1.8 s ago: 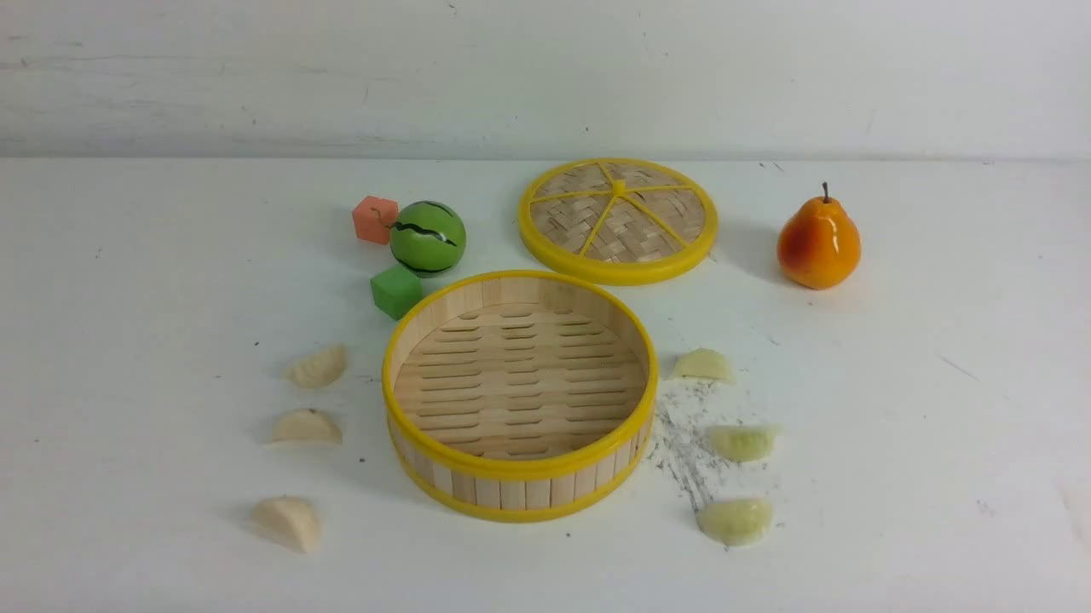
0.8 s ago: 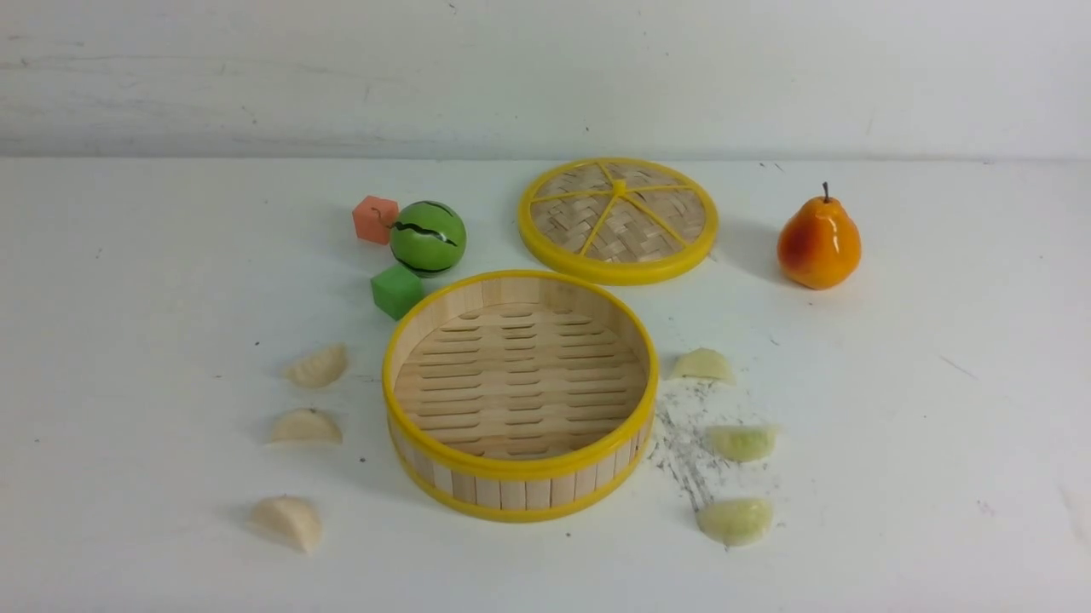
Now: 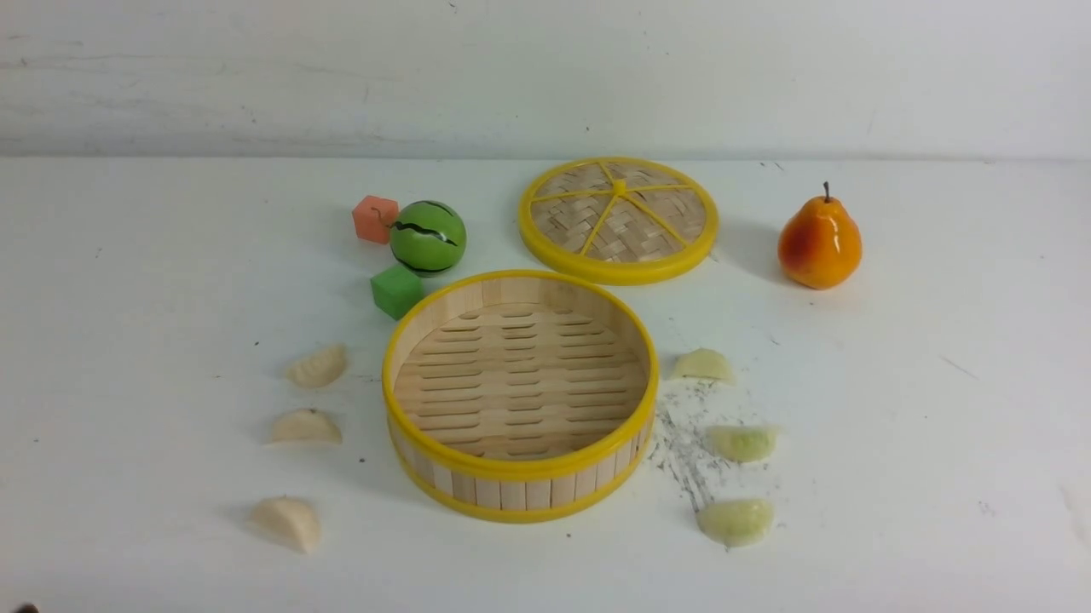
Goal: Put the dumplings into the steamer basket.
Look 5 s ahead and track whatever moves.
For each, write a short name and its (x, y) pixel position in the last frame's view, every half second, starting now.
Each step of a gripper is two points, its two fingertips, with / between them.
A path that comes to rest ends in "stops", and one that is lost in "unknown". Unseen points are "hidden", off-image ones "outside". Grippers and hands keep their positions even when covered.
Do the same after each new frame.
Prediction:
white dumpling: (319, 366) (319, 366) (319, 366) (319, 366) (319, 366) (317, 367) (315, 368) (297, 370) (275, 367) (325, 350) (501, 339)
robot's left gripper: outside outside outside outside (242, 327)/(242, 327) (300, 303)/(318, 307) (317, 330)/(368, 357) (287, 375)/(319, 375) (265, 373)/(291, 365) (312, 324)/(333, 320) (508, 351)/(529, 351)
robot's right gripper: outside outside outside outside (964, 565)/(966, 564) (944, 572)/(946, 571) (942, 572)/(944, 571) stops

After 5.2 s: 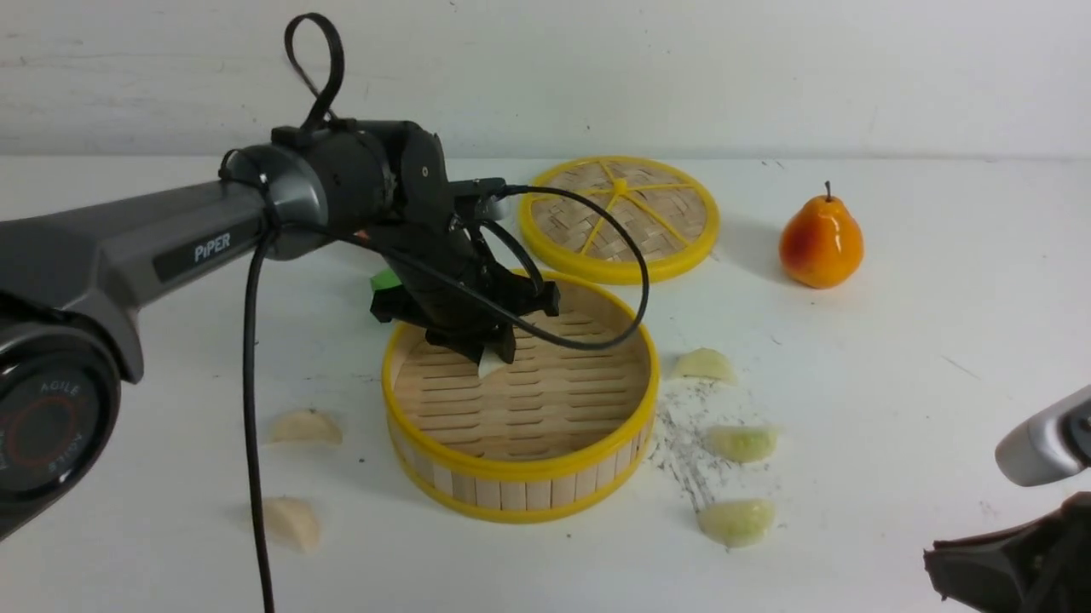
white dumpling: (286, 521) (286, 521) (286, 521) (286, 524) (286, 526) (259, 524) (261, 521) (260, 521) (282, 488) (370, 418) (501, 369)
robot's left gripper: (499, 356)/(519, 356) (449, 299)/(489, 297) (298, 377)/(334, 376) (285, 458)/(334, 440) (264, 537)/(314, 515) (240, 516)/(276, 506) (237, 508)/(291, 488) (239, 521)/(276, 505) (244, 499)/(278, 492) (443, 332)/(476, 328) (559, 327)/(586, 326)

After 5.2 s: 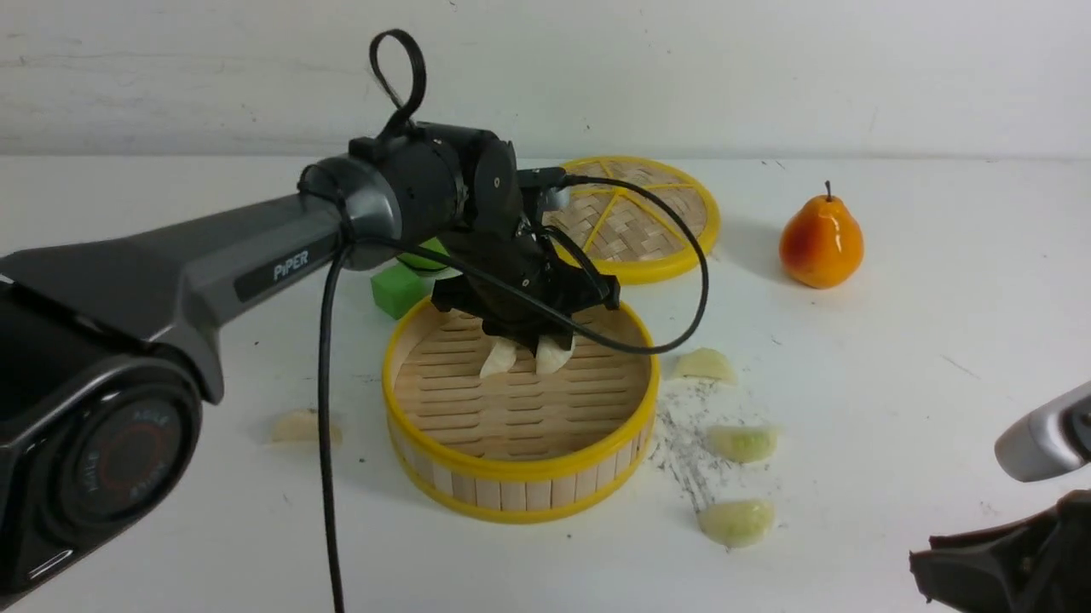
white dumpling: (305, 427) (305, 427) (305, 427) (304, 426) (304, 424) (312, 427) (317, 428) (334, 416) (427, 340) (464, 323) (464, 345)
robot's left gripper: (553, 340)/(580, 339) (526, 258)/(577, 252) (283, 235)/(305, 236) (300, 417)/(335, 397) (278, 433)/(339, 397) (302, 423)/(337, 411) (296, 412)/(343, 400) (305, 419)/(331, 415) (399, 258)/(426, 255) (461, 339)/(484, 340) (448, 331)/(488, 332)

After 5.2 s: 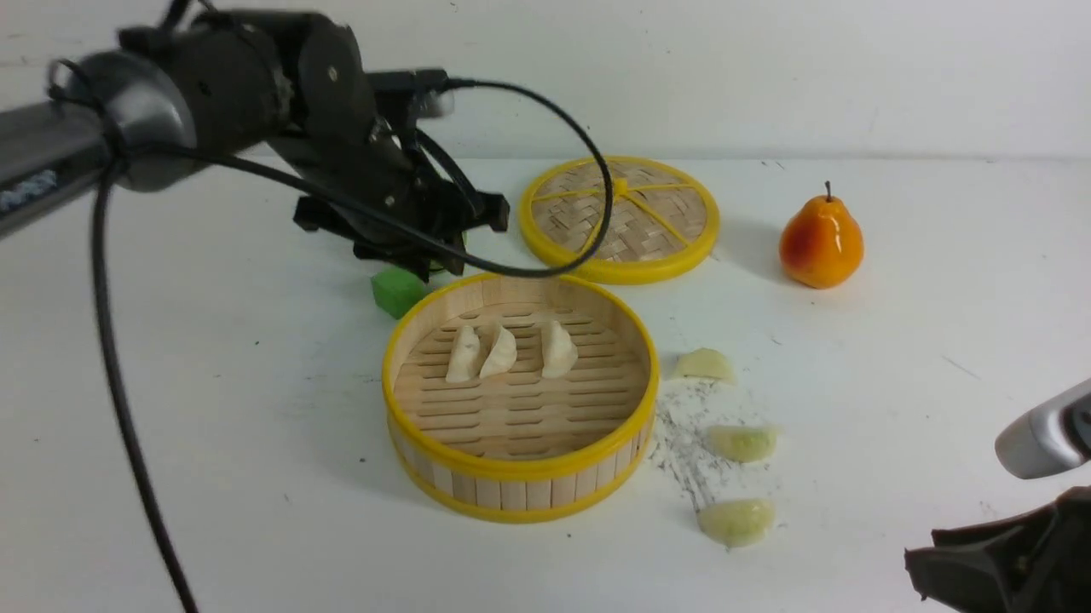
pale green dumpling: (702, 366) (702, 366) (702, 366) (702, 366) (702, 366) (702, 366) (721, 351) (747, 305) (477, 395) (472, 421) (468, 419)
robot's left gripper: (437, 260)/(469, 260) (240, 115)/(240, 115) outside outside outside outside outside outside outside stops
robot's right gripper: (912, 569)/(939, 553) (906, 595)/(934, 577) (857, 591)/(883, 574) (820, 411)/(843, 392) (739, 340)/(772, 312) (692, 377)/(716, 343) (687, 377)/(703, 361) (740, 306)/(761, 298) (457, 375)/(482, 365) (451, 411)/(478, 400) (451, 341)/(504, 317)

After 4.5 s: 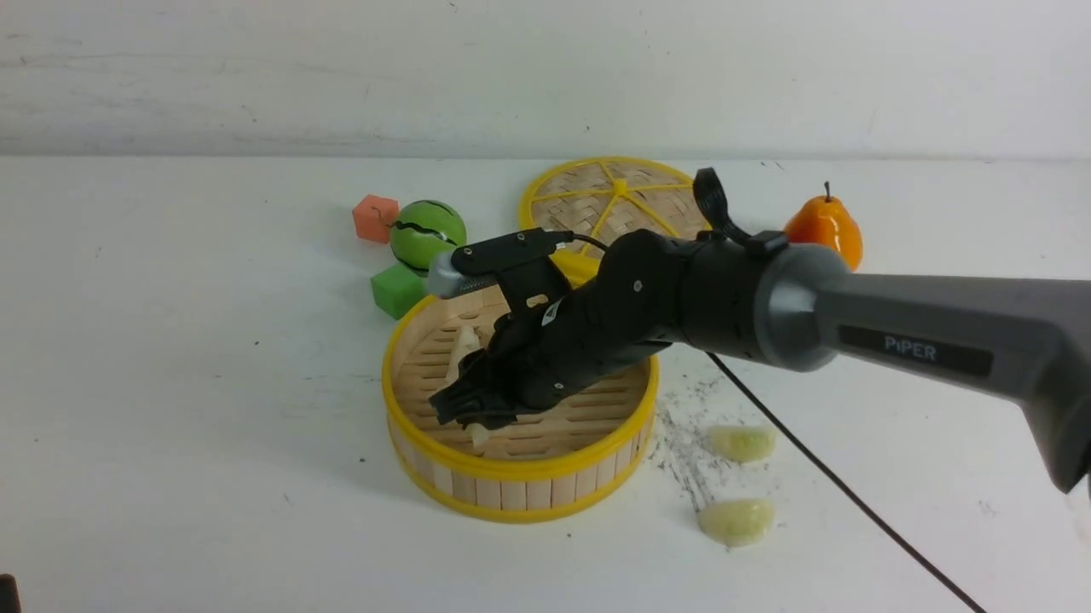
pale green dumpling: (742, 443) (742, 443) (742, 443) (743, 443) (749, 450) (752, 454) (757, 460) (765, 431) (681, 381) (538, 368) (527, 407)
robot's right gripper: (451, 411)/(478, 400) (451, 341)/(504, 317) (799, 370)/(844, 342) (732, 440)/(749, 400) (736, 450)/(741, 439) (739, 430)/(740, 429) (727, 459)/(747, 446) (734, 467)/(749, 457) (698, 327)/(716, 321) (496, 378)/(515, 373) (494, 401)/(528, 396)

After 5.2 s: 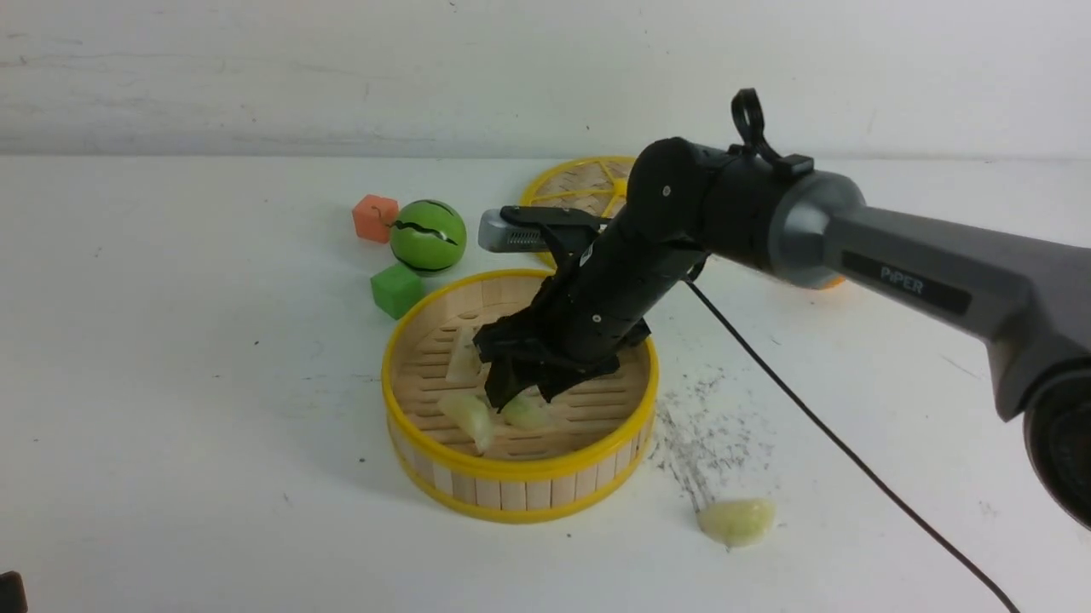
pale green dumpling: (736, 521) (736, 521) (736, 521) (721, 481) (682, 380) (585, 353) (581, 402) stops
robot's right gripper: (488, 396)/(534, 389) (675, 300)/(709, 257) (738, 545)/(744, 493) (725, 548)/(727, 517) (639, 384)/(660, 367) (548, 367)/(572, 359) (544, 390)/(581, 377) (723, 120)/(729, 116) (1025, 135)/(1026, 135) (1059, 355)/(1060, 354) (1014, 443)/(1018, 440)

